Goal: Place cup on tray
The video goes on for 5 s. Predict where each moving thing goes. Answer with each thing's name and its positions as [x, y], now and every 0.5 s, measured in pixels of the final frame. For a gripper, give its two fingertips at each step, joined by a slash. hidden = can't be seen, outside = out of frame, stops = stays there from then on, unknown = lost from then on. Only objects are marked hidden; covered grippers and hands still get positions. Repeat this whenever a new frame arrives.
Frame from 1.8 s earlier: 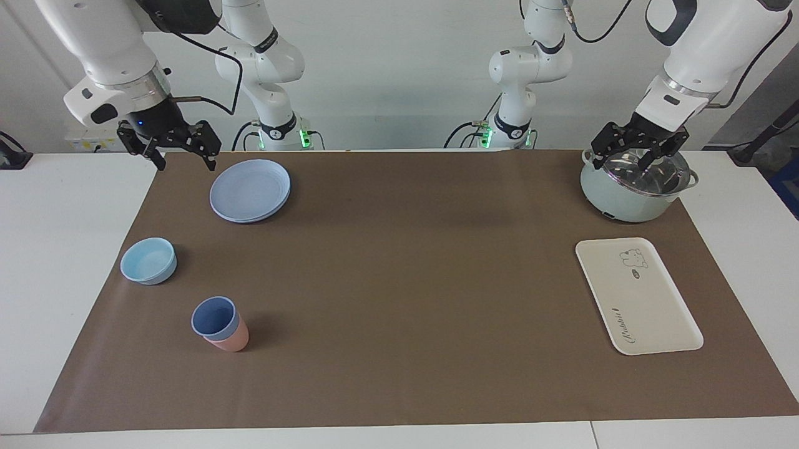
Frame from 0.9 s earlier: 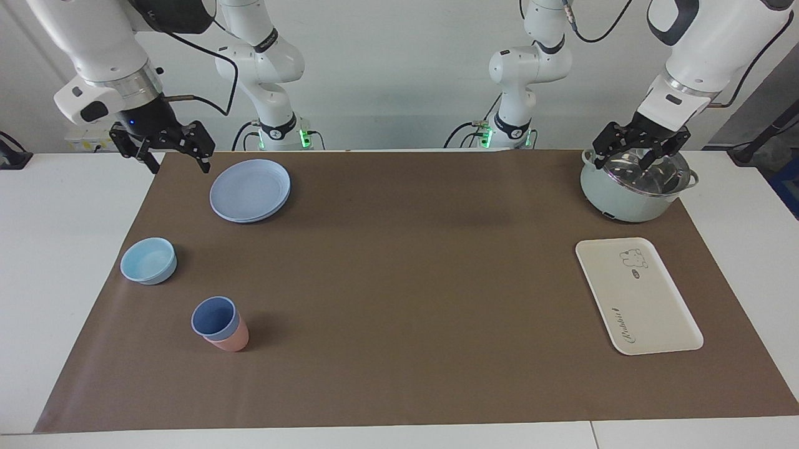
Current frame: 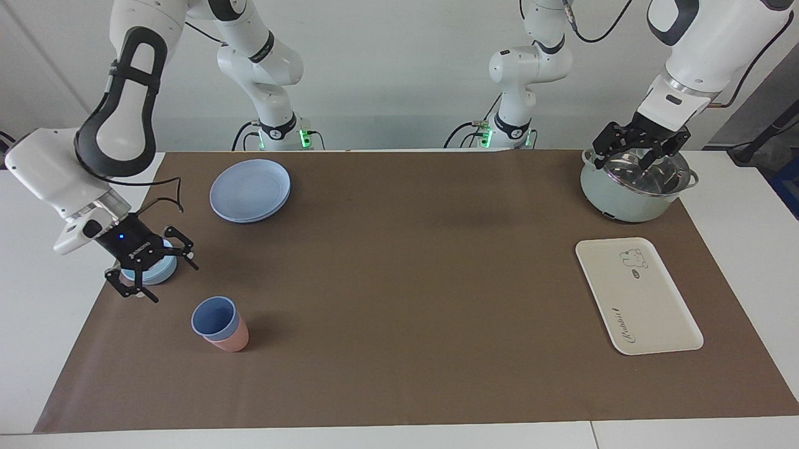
blue cup: [218, 322] [218, 322] [218, 322] [218, 322] [218, 322] [221, 327] [285, 286] [351, 245] [381, 233] stops
pink cup: [225, 329] [225, 329] [225, 329] [225, 329] [225, 329] [226, 335] [280, 295] [336, 255] [361, 242] stops
robot's left gripper: [600, 165]/[642, 166] [600, 165]/[642, 166] [600, 165]/[642, 166] [600, 165]/[642, 166] [598, 165]/[639, 166] [582, 165]/[624, 168] [529, 173]/[565, 182] [453, 213]/[482, 221] [410, 228]/[437, 235] [386, 224]/[407, 229] [397, 231]/[401, 232]
robot's right gripper: [157, 300]/[195, 270] [187, 329]/[218, 298] [205, 337]/[236, 305] [207, 344]/[238, 312] [218, 347]/[247, 319] [221, 354]/[250, 326] [257, 312]/[288, 282] [345, 267]/[366, 241] [362, 257]/[379, 232] stops

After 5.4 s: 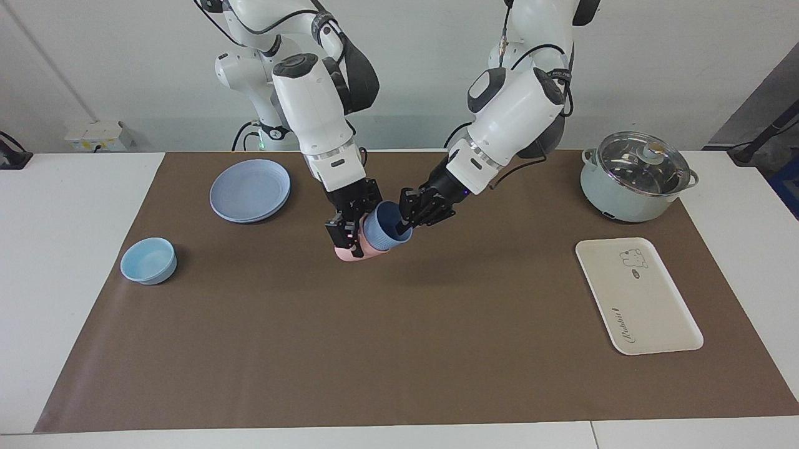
blue cup: [385, 228] [409, 223] [572, 258] [640, 260] [648, 263] [646, 273] stops
pink cup: [361, 241] [355, 241] [298, 268] [232, 302] [207, 319] [209, 326] [215, 325] stops
robot's left gripper: [400, 230]/[403, 230] [460, 228]/[462, 228] [595, 256]/[598, 257] [671, 257]/[674, 257] [667, 262]/[670, 263] [665, 276]/[668, 276] [665, 277]/[673, 278] [656, 257]/[694, 267] [635, 225]/[676, 235] [611, 197]/[655, 205] [598, 181]/[644, 185]
robot's right gripper: [360, 257]/[377, 232] [353, 259]/[372, 234] [289, 288]/[318, 262] [199, 333]/[237, 307] [184, 345]/[215, 317] [202, 345]/[231, 318] [204, 343]/[236, 314] [192, 338]/[228, 307] [171, 287]/[212, 255] [161, 249]/[210, 234] [187, 189]/[233, 189]

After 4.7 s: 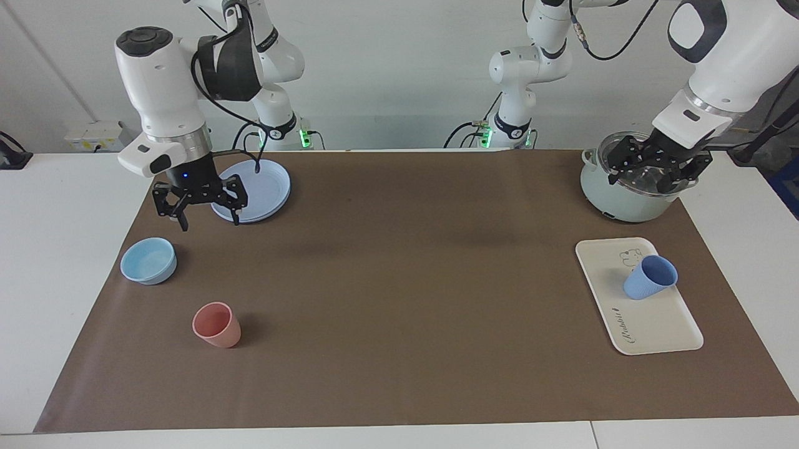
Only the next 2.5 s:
robot's left gripper: [614, 181]/[660, 188] [587, 184]/[633, 186] [584, 181]/[629, 182] [589, 180]/[634, 180] stops
robot's right gripper: [187, 228]/[235, 223] [174, 174]/[220, 175] [177, 174]/[222, 175] [174, 169]/[219, 170] [175, 162]/[220, 164] [176, 162]/[221, 163]

